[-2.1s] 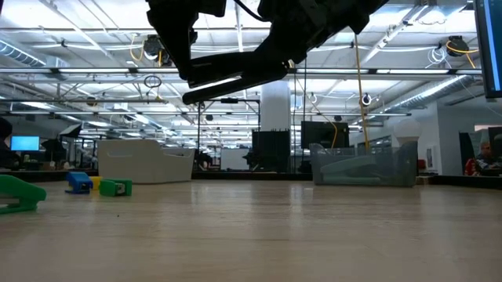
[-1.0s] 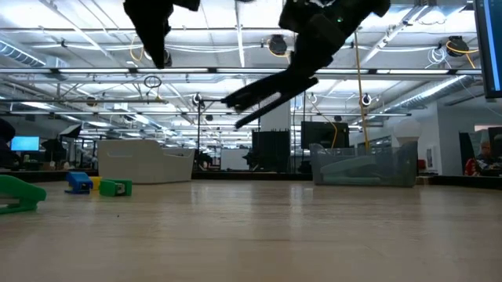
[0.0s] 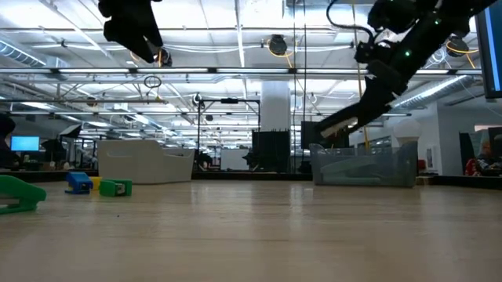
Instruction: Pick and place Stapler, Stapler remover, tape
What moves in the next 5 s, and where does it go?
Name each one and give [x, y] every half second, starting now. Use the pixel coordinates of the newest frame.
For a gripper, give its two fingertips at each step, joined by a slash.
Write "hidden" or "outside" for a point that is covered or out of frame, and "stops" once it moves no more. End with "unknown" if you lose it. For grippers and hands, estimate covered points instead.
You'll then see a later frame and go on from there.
black stapler: [351, 121] [353, 136] [360, 145] [362, 148] [363, 150] [361, 153] stops
robot's left gripper: [155, 62]/[163, 47] [158, 60]/[166, 46] [165, 68]/[172, 48] [154, 78]/[160, 55] [151, 89]/[157, 66] stops
robot's right gripper: [356, 115]/[359, 116] [357, 130]/[360, 131] [359, 143]/[362, 143] [361, 148]/[364, 149] [361, 151]/[363, 152] [356, 154]/[360, 156] [358, 156]/[361, 157] [355, 149]/[359, 151] [357, 148]/[359, 149] [356, 147]/[358, 147] [356, 143]/[358, 143]

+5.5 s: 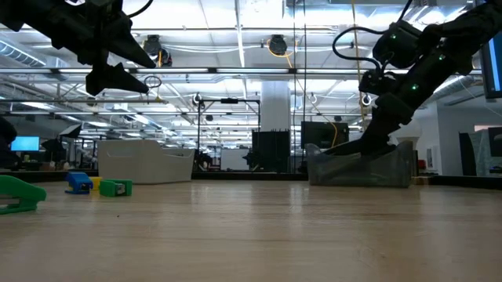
black stapler: [359, 154] [360, 163] stops
robot's left gripper: [150, 90]/[156, 67] [150, 89]/[155, 66] [150, 89]/[155, 66] [150, 89]/[156, 66] [158, 77]/[163, 49] [135, 94]/[139, 60] [88, 150]/[98, 137] [89, 159]/[98, 153] [88, 169]/[97, 164] [78, 185]/[86, 186] [80, 185]/[87, 186]
robot's right gripper: [358, 145]/[359, 145] [359, 145]/[359, 145] [345, 129]/[347, 132] [354, 89]/[354, 90] [380, 76]/[380, 76] [397, 67]/[397, 67] [397, 77]/[397, 77] [393, 85]/[393, 85] stops

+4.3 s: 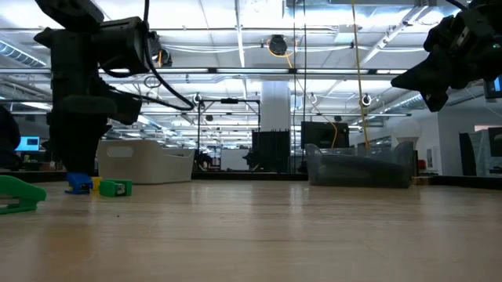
small yellow stapler: [92, 183] [92, 183] [92, 183] [92, 183] [92, 183] [92, 183] [97, 179] [119, 155] [177, 97] [210, 64] [218, 55]
robot's left gripper: [81, 181]/[88, 180] [80, 185]/[87, 186] [81, 185]/[85, 186] [72, 186]/[74, 187] [74, 186]/[76, 187] [76, 186]/[76, 186] [79, 186]/[79, 186] [100, 167]/[101, 166] [181, 99]/[183, 95] [209, 70]/[211, 65] [212, 66]/[214, 61]
robot's right gripper: [393, 85]/[393, 85] [393, 85]/[393, 85] [393, 85]/[393, 85] [393, 85]/[393, 85] [393, 85]/[393, 85] [393, 84]/[393, 84] [390, 77]/[390, 77] [390, 76]/[390, 76] [360, 50]/[359, 52] [303, 42]/[301, 52] [256, 34]/[256, 52]

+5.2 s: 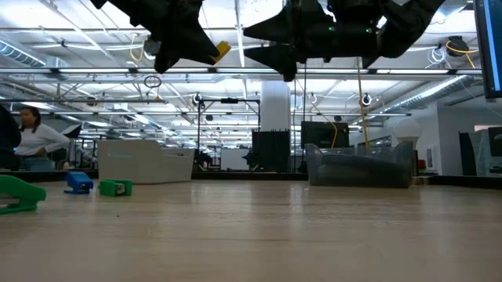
small yellow stapler: [220, 52] [225, 44] [224, 44] [224, 44] [225, 45] [225, 46] [225, 46] [267, 80] [344, 120] [374, 141] [389, 158]
robot's left gripper: [216, 62]/[218, 56] [221, 53]/[223, 48] [221, 53]/[223, 48] [221, 53]/[223, 48] [221, 54]/[223, 48] [220, 55]/[222, 49] [217, 61]/[222, 46] [188, 89]/[194, 73] [188, 92]/[194, 81] stops
robot's right gripper: [244, 32]/[244, 52] [224, 24]/[226, 45] [220, 26]/[221, 44] [221, 33]/[222, 46] [222, 39]/[222, 45] [222, 40]/[222, 44] [222, 42]/[222, 46] [260, 76]/[261, 78] [343, 118]/[343, 117] [375, 140]/[375, 139] [390, 157]/[390, 156]

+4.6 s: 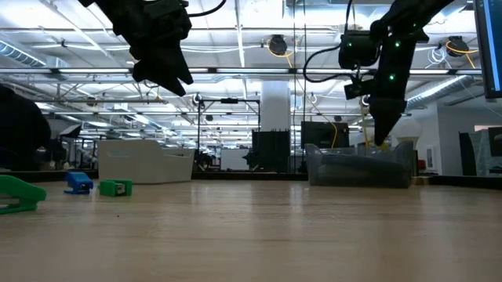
small yellow stapler: [380, 145] [391, 161] [393, 166] [392, 168] hidden hidden hidden hidden hidden hidden hidden
robot's left gripper: [185, 94]/[192, 83] [185, 94]/[193, 84] [185, 94]/[193, 84] [185, 94]/[193, 84] [166, 106]/[171, 99] [128, 126]/[120, 124] [102, 157]/[82, 156] [99, 171]/[73, 174] [93, 192]/[64, 197] [91, 190]/[69, 193] [81, 191]/[70, 192]
robot's right gripper: [379, 144]/[379, 143] [390, 158]/[390, 157] [389, 160]/[389, 157] [385, 159]/[385, 156] [371, 130]/[373, 129] [364, 76]/[367, 79] [370, 65]/[373, 69] stops

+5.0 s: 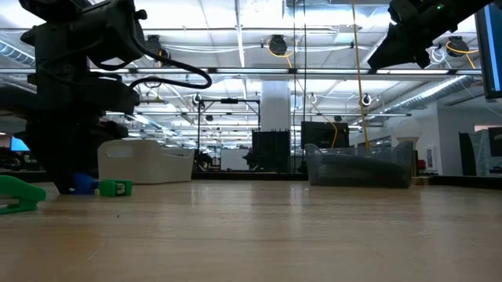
small blue stapler: [81, 183] [137, 128] [193, 73] [238, 36] [253, 27] [254, 27] [255, 27] [258, 28] stops
robot's left gripper: [81, 191]/[70, 192] [94, 164]/[85, 163] [166, 97]/[161, 93] [248, 38]/[250, 32] [253, 37]/[256, 31] [254, 36]/[256, 30] [255, 33]/[258, 27] [263, 35]/[266, 28] [265, 38]/[268, 32] stops
robot's right gripper: [369, 64]/[372, 68] [368, 65]/[371, 69] [343, 56]/[342, 64] [314, 24]/[311, 32] [284, 19]/[279, 32] [263, 18]/[259, 33] [262, 14]/[258, 28] [261, 10]/[258, 22] [262, 20]/[259, 32] [261, 23]/[260, 29] [261, 24]/[260, 29]

